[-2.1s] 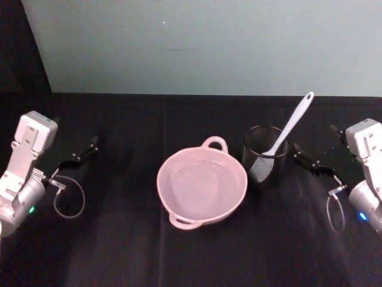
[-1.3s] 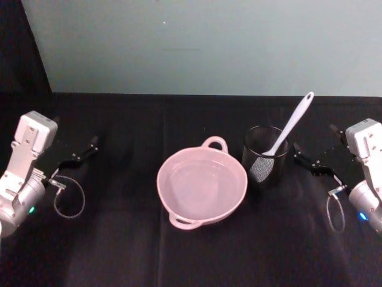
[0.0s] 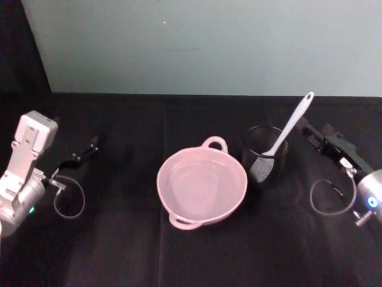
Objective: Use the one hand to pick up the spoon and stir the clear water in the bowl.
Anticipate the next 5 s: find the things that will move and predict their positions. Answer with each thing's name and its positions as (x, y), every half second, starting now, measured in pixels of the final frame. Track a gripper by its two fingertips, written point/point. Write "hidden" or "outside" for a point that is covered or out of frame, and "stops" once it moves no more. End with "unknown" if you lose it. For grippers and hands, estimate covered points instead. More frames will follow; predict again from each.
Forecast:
white silicone spoon: (281, 139) (281, 139) (281, 139) (279, 137) (281, 120) (284, 99) (275, 92) (248, 107) (221, 122) (207, 133) (201, 140)
robot's right gripper: (299, 122)/(324, 127) (287, 104)/(306, 112) (292, 102)/(304, 108) (299, 103)/(302, 105) (298, 89)/(302, 89) (292, 57)/(296, 54) (291, 48)/(296, 46) (291, 49)/(296, 46) (238, 67)/(242, 64) (195, 125)/(199, 122) (184, 119)/(188, 116)

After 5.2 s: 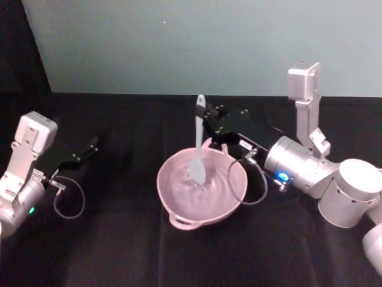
white silicone spoon: (199, 142) (220, 143) (197, 157) (185, 151) (204, 145) (224, 143) (193, 157) (181, 148) (178, 151) (176, 154) (174, 157)
robot's right gripper: (198, 110)/(202, 107) (225, 108)/(229, 105) (196, 129)/(200, 125) (175, 120)/(178, 117) (210, 103)/(214, 101) (224, 110)/(227, 108) (188, 125)/(192, 122) (174, 114)/(178, 111) (213, 98)/(217, 96) (201, 118)/(205, 115) (164, 124)/(168, 121)

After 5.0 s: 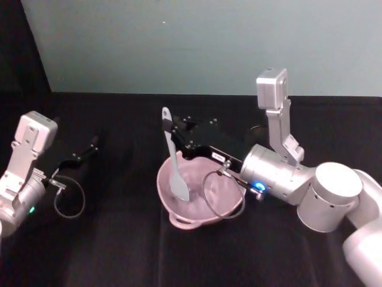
white silicone spoon: (174, 157) (192, 139) (221, 139) (197, 154) (178, 153) (199, 144) (210, 141) (187, 154) (186, 141) (205, 138) (206, 143)
robot's right gripper: (164, 124)/(168, 121) (183, 105)/(186, 102) (216, 105)/(220, 103) (190, 119)/(193, 116) (171, 118)/(175, 115) (192, 100)/(196, 97) (210, 104)/(214, 102) (175, 123)/(178, 120) (171, 107)/(174, 105) (203, 101)/(207, 99) (191, 117)/(194, 114)

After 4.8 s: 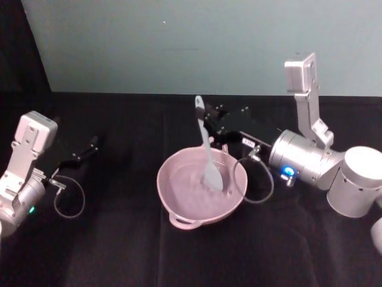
white silicone spoon: (208, 146) (202, 138) (197, 130) (192, 135) (186, 141) (181, 146) (205, 135) (209, 143) (200, 146) (228, 128) (280, 101)
robot's right gripper: (197, 113)/(201, 110) (184, 113)/(187, 111) (197, 94)/(201, 92) (225, 97)/(229, 95) (198, 120)/(202, 118) (178, 112)/(182, 110) (204, 96)/(208, 93) (216, 107)/(220, 105) (189, 118)/(193, 115) (224, 71)/(228, 68) (307, 42)/(312, 41)

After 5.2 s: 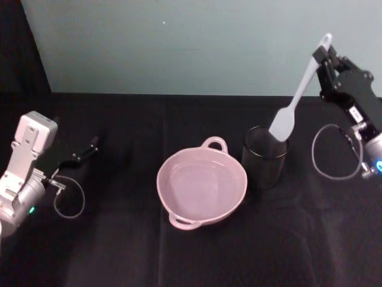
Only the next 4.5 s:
white silicone spoon: (300, 90) (286, 112) (277, 131) (276, 139) (279, 140) stops
robot's right gripper: (318, 52)/(322, 51) (299, 79)/(303, 78) (290, 100)/(294, 99) (295, 105)/(298, 105) (296, 108)/(303, 110) (293, 122)/(311, 126) (310, 142)/(342, 137) (303, 145)/(336, 129) stops

